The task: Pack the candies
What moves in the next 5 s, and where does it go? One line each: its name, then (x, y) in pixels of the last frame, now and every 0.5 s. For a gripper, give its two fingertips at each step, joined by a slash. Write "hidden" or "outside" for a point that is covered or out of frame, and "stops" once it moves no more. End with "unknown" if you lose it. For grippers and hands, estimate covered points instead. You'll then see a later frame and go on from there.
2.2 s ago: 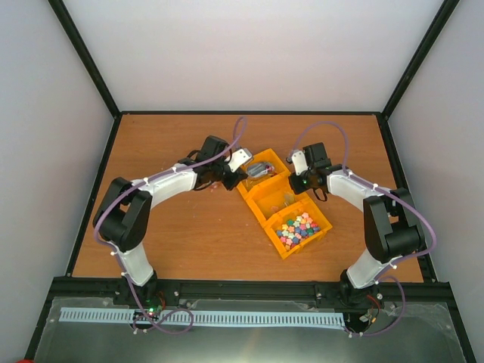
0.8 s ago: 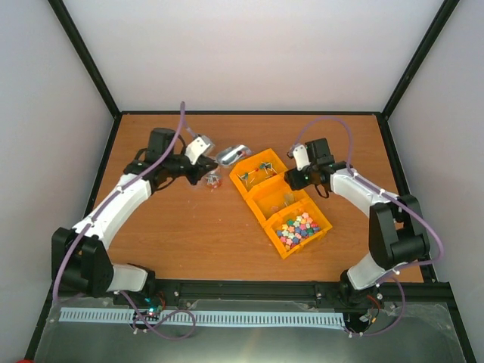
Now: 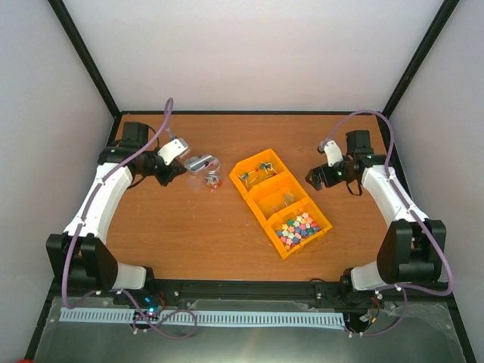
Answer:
metal scoop: (196, 164) (193, 165) (191, 164) (192, 164) (194, 159) (196, 157) (199, 159) (200, 162) (207, 168) (230, 188) (241, 197)
orange three-compartment bin: (280, 203) (280, 203) (280, 203) (280, 203) (280, 203) (280, 203) (280, 203) (272, 193) (264, 176) stops
robot's left gripper: (184, 169)/(184, 170) (180, 168)/(181, 169) (179, 167)/(180, 168) (181, 165)/(181, 166) (182, 160)/(182, 162) (184, 160)/(185, 161) (186, 163)/(187, 164) (187, 165)/(188, 166) (192, 170)/(193, 171) (220, 189)/(221, 190) (234, 194)/(234, 195)
robot's right gripper: (306, 180)/(328, 170) (304, 195)/(323, 186) (303, 201)/(320, 193) (302, 204)/(317, 197) (297, 205)/(311, 199) (297, 198)/(311, 181) (287, 218)/(295, 193) (278, 209)/(284, 188) (262, 186)/(272, 167) (294, 183)/(307, 177) (296, 190)/(302, 190)

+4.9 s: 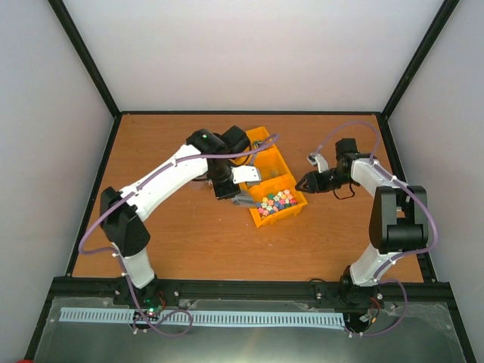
metal scoop: (240, 197) (244, 199) (245, 201) (250, 206) (261, 207) (263, 208) (261, 205) (259, 205) (256, 202) (253, 190) (238, 171)
orange three-compartment bin: (264, 176) (262, 177) (260, 179) (259, 179) (258, 180) (257, 181) (256, 182) (255, 183) stops
robot's left gripper: (232, 195)/(233, 197) (238, 193)/(238, 194) (239, 197)/(239, 198) (244, 203)/(244, 205) (260, 207)/(260, 208) (258, 209)/(258, 211) (250, 208)/(251, 209) (246, 206)/(247, 207) (243, 205)/(244, 207) (240, 192)/(241, 193) (223, 174)/(223, 176)
robot's right gripper: (296, 188)/(304, 188) (293, 195)/(295, 195) (289, 199)/(291, 199) stops

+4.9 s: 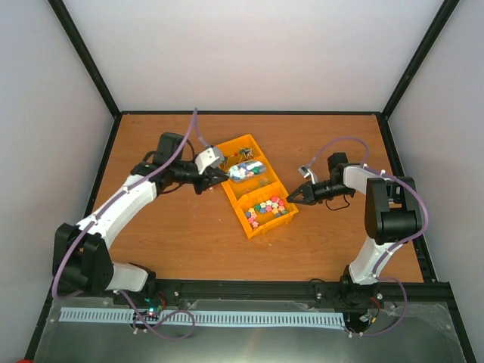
metal scoop: (243, 172) (199, 163) (189, 168) (184, 167) stops
orange three-compartment bin: (253, 185) (259, 185) (265, 183) stops
robot's left gripper: (226, 176)/(227, 177) (184, 168)/(185, 169) (173, 173)/(173, 174) (170, 171)/(171, 172) (170, 171)/(171, 172) (173, 171)/(173, 172) stops
robot's right gripper: (287, 200)/(288, 201) (293, 199)/(294, 200) (299, 199)/(301, 200) (295, 196)/(304, 198) stops

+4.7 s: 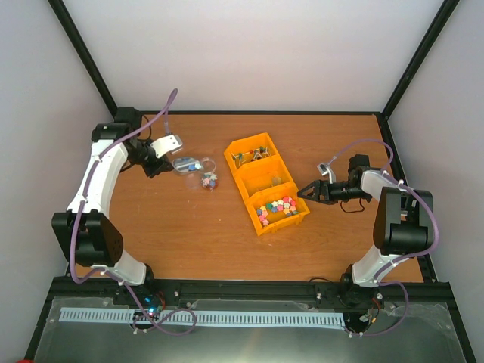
metal scoop: (184, 165) (186, 165) (187, 162) (205, 170) (236, 195) (249, 208) (257, 207) (263, 206) stops
robot's left gripper: (171, 167)/(172, 168) (174, 165)/(174, 167) (172, 163)/(173, 164) (189, 160)/(189, 161) (226, 197)/(226, 198) (244, 204)/(244, 206) (251, 204)/(252, 206) (254, 206)/(255, 207) (266, 206)/(267, 208) (258, 208)/(258, 209) (253, 207)/(254, 208)

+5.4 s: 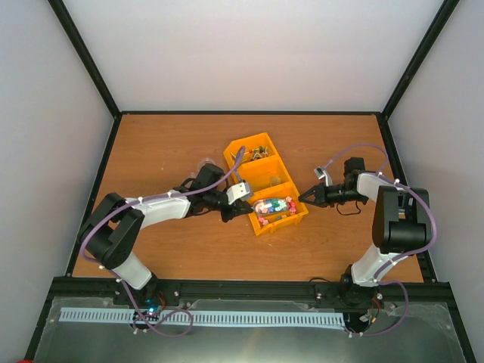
metal scoop: (267, 207) (269, 190) (241, 180) (212, 170) (188, 162) (185, 167) (184, 167) (186, 168) (187, 166) (186, 165) (184, 158)
robot's left gripper: (252, 208)/(252, 209) (253, 192)/(253, 194) (229, 170)/(229, 171) (184, 164)/(185, 165) (173, 169)/(174, 170) (171, 173)/(172, 174) (171, 170)/(172, 171) (174, 171)/(174, 172) (174, 169)/(175, 171) (174, 168)/(174, 170) (172, 160)/(173, 161)
robot's right gripper: (299, 199)/(300, 200) (299, 199)/(300, 200) (296, 199)/(304, 201) (297, 195)/(307, 196) (300, 189)/(314, 187) (301, 187)/(315, 184) (302, 186)/(316, 184) stops

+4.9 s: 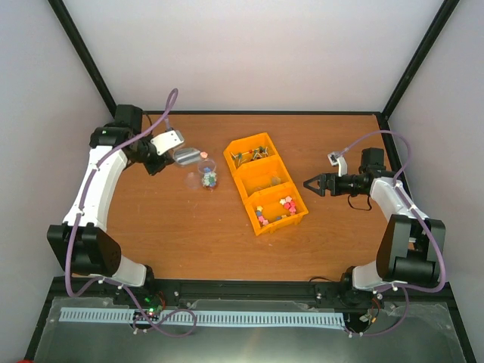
metal scoop: (184, 157) (184, 160) (186, 162) (184, 157) (170, 165) (165, 176) (163, 186) (163, 190) stops
orange three-compartment bin: (265, 183) (265, 183) (265, 183) (265, 183) (265, 183) (265, 183) (265, 183) (265, 183) (266, 182) (267, 180) (279, 168)
robot's left gripper: (172, 160)/(173, 161) (171, 163)/(172, 164) (169, 161)/(170, 163) (170, 159)/(171, 160) (153, 162)/(154, 163) (156, 181)/(158, 182) (154, 185)/(161, 188) (163, 167)/(177, 174) (187, 157)/(198, 162) (192, 161)/(202, 165) (201, 164)/(209, 168)
robot's right gripper: (305, 184)/(318, 183) (305, 184)/(318, 183) (305, 184)/(318, 183) (305, 184)/(319, 183) (313, 173)/(331, 166) (311, 149)/(330, 138) (262, 181)/(275, 166) (232, 208)/(244, 188) (223, 224)/(234, 204) (231, 224)/(243, 203) (253, 210)/(268, 191)

